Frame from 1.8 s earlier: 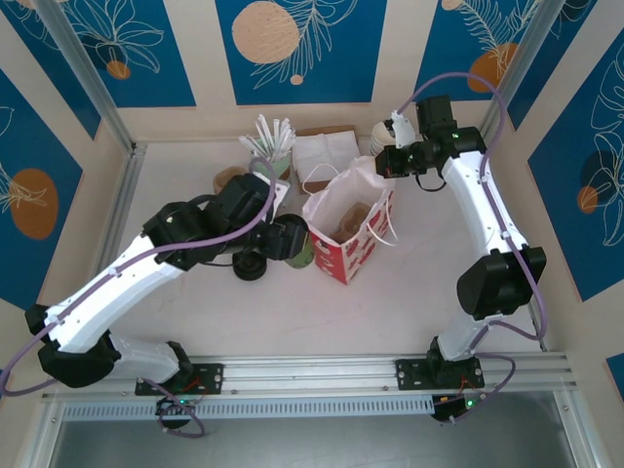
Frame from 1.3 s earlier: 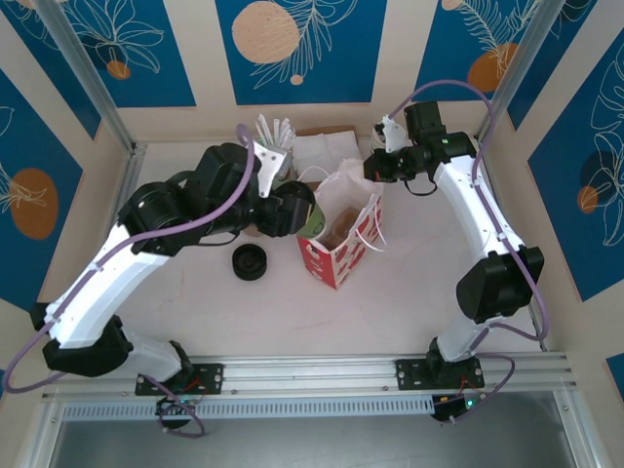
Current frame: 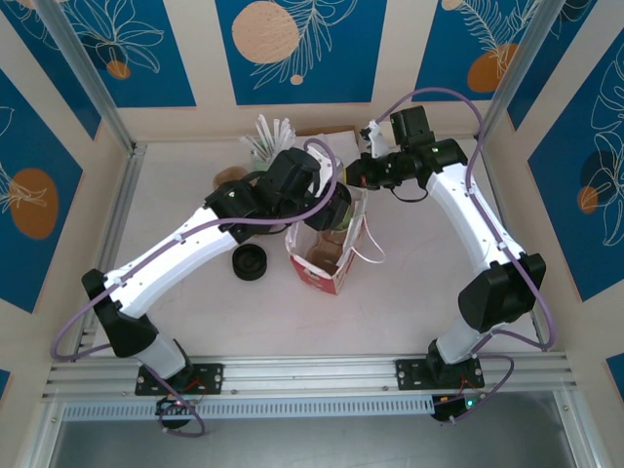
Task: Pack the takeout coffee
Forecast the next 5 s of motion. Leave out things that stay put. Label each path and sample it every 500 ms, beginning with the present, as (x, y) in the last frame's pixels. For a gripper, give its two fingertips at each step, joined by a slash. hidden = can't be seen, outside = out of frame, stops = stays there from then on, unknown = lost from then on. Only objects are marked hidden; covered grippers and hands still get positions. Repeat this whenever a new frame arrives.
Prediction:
green coffee cup with black lid: (335, 208) (325, 244) hidden hidden hidden hidden hidden hidden hidden hidden hidden
red and white paper bag: (328, 237) (317, 255) (315, 253) (318, 251) (320, 252) (314, 249) (310, 247) (314, 251) (318, 254) stops
brown pulp cup carrier: (328, 249) (314, 267) (313, 266) (316, 266) (317, 267) (311, 262) (306, 261) (309, 265) (312, 269) stops
robot's left gripper: (317, 193)/(340, 206) (309, 223)/(331, 237) (310, 230)/(332, 245) (315, 226)/(338, 241) (306, 223)/(330, 237) (291, 213)/(316, 224) (302, 213)/(326, 224) (317, 227)/(340, 240) stops
robot's right gripper: (344, 180)/(344, 180) (337, 199)/(337, 199) (335, 199)/(336, 199) (335, 196)/(335, 196) (335, 195)/(335, 195) (335, 200)/(335, 200) (332, 198)/(332, 198) (329, 201)/(330, 201) (334, 205)/(334, 205) stops

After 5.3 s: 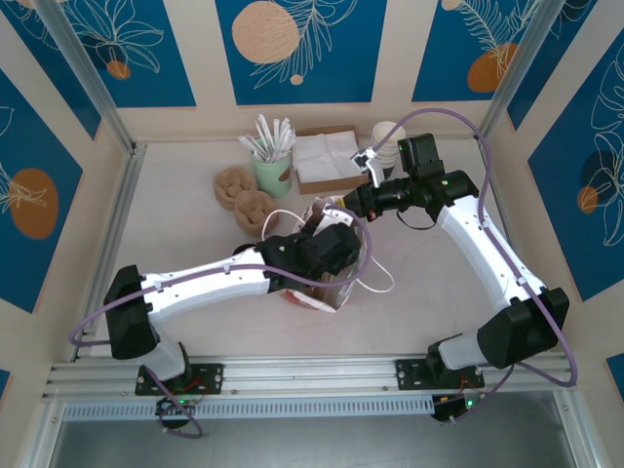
red and white paper bag: (323, 256) (322, 257) (323, 256) (321, 254) (320, 253) (321, 253) (320, 253) (319, 254) (318, 254) (316, 253) (311, 249)
robot's left gripper: (317, 231)/(341, 243) (309, 235)/(332, 247) (310, 232)/(333, 245) (310, 230)/(333, 243) (311, 230)/(333, 244) (310, 228)/(332, 243) (311, 225)/(332, 240) (307, 228)/(329, 243) (306, 231)/(329, 244) (304, 231)/(327, 244) (301, 231)/(323, 242)
robot's right gripper: (337, 205)/(337, 205) (335, 206)/(335, 206) (336, 205)/(336, 205) (335, 204)/(335, 204) (328, 202)/(328, 202) (327, 203)/(327, 203) (327, 203)/(327, 203) (326, 204)/(326, 204) (325, 205)/(325, 204) (325, 204)/(325, 204) (321, 199)/(324, 199)

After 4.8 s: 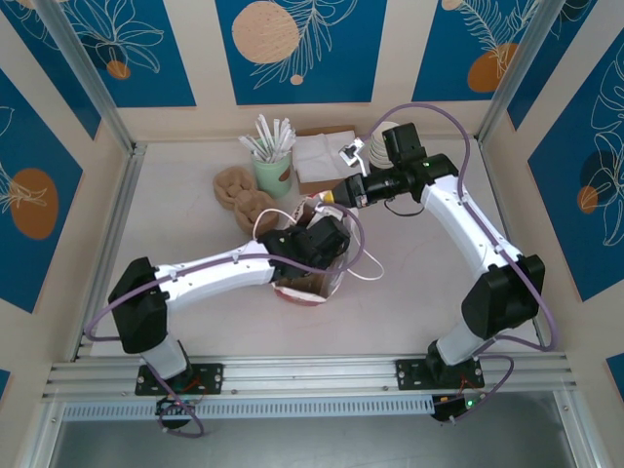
green coffee cup with black lid: hidden hidden (310, 246) (312, 238) (315, 232) (316, 231) (313, 231) (309, 229) stops
red and white paper bag: (313, 251) (307, 246) (307, 239) (308, 236) (309, 232) (310, 231) (307, 231) (304, 230) stops
robot's left gripper: (304, 231)/(326, 243) (299, 227)/(321, 236) (300, 221)/(322, 229) (304, 216)/(325, 223) (306, 212)/(326, 218) (307, 212)/(327, 218) (300, 211)/(330, 219) (294, 215)/(327, 222) stops
robot's right gripper: (325, 202)/(325, 201) (317, 188)/(324, 188) (327, 173)/(341, 173) (360, 171)/(379, 171) (371, 178)/(388, 182) (370, 178)/(386, 183) (350, 183)/(366, 188) (342, 189)/(358, 194) (340, 190)/(357, 195) (337, 190)/(354, 196) (336, 192)/(352, 198)

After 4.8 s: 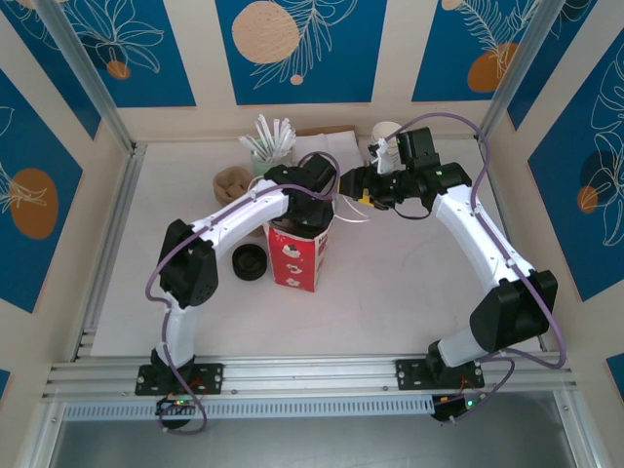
green coffee cup with black lid: (306, 227) (309, 227) (311, 227) (312, 225) (314, 223) (320, 222) (325, 222) (333, 219) (338, 221) (332, 223) (328, 225)
red and white paper bag: (300, 228) (305, 229) (310, 230) (313, 228) (316, 226) (320, 225) (325, 225) (335, 224) (342, 227) (335, 228) (327, 229)
brown pulp cup carrier: hidden hidden hidden hidden hidden hidden (327, 240) (333, 239) (340, 242) (333, 245) (325, 247)
robot's left gripper: (290, 217)/(324, 222) (292, 218)/(327, 224) (295, 220)/(330, 226) (299, 217)/(335, 221) (305, 210)/(341, 209) (305, 208)/(342, 206) (318, 208)/(353, 206) (331, 198)/(364, 194) (329, 160)/(361, 161) (245, 142)/(283, 131) (231, 138)/(267, 128)
robot's right gripper: (336, 191)/(352, 198) (339, 200)/(354, 206) (348, 203)/(355, 205) (358, 199)/(359, 199) (361, 198)/(361, 198) (361, 194)/(362, 194) (362, 194)/(363, 194) (368, 192)/(368, 192) (366, 199)/(366, 199) (357, 201)/(358, 201) (354, 202)/(355, 202)

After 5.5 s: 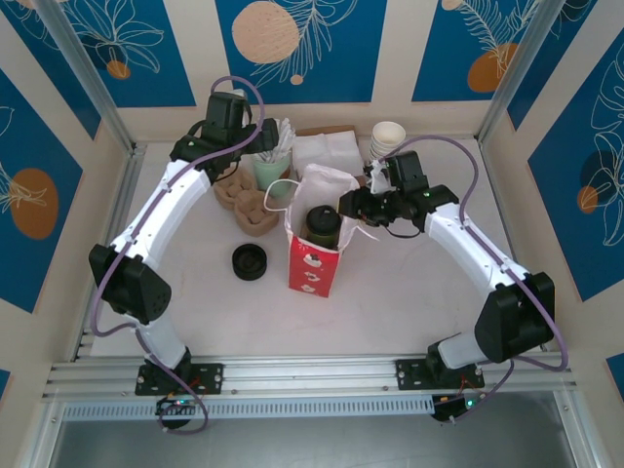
robot's left gripper: (231, 136)/(268, 130) (223, 134)/(261, 130) (223, 146)/(256, 142) (235, 129)/(256, 126) (233, 132)/(250, 129) (238, 141)/(253, 138) (241, 139)/(255, 136) (244, 140)/(260, 137) (248, 140)/(265, 137) (249, 136)/(266, 133) (254, 138)/(267, 136)
robot's right gripper: (338, 209)/(348, 213) (359, 191)/(378, 195) (384, 166)/(405, 171) (386, 161)/(404, 165) (388, 163)/(405, 167) (389, 163)/(406, 167) (390, 164)/(407, 168) (392, 165)/(409, 170) stops

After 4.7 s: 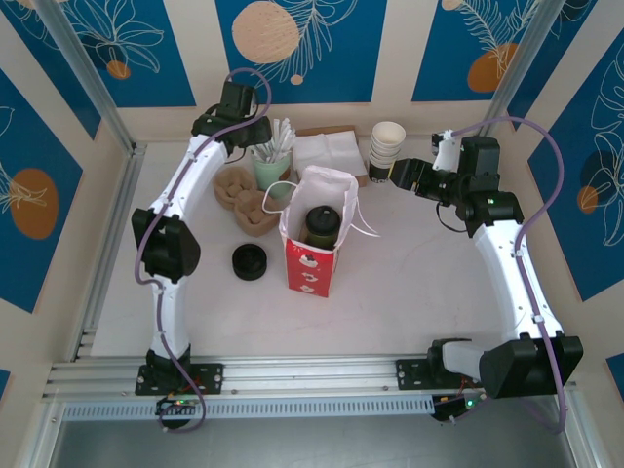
white paper-wrapped straw: (264, 154) (266, 147) (268, 140) (277, 132) (296, 124) (311, 207) (310, 239) hidden hidden hidden hidden
robot's left gripper: (249, 134)/(265, 131) (257, 141)/(265, 140) (259, 133)/(260, 133) (249, 94)/(249, 94) (275, 109)/(277, 109) (303, 188)/(304, 189) (308, 224)/(309, 225) (279, 189)/(307, 204) (286, 185)/(313, 196) (291, 190)/(301, 193) (293, 193)/(296, 194)

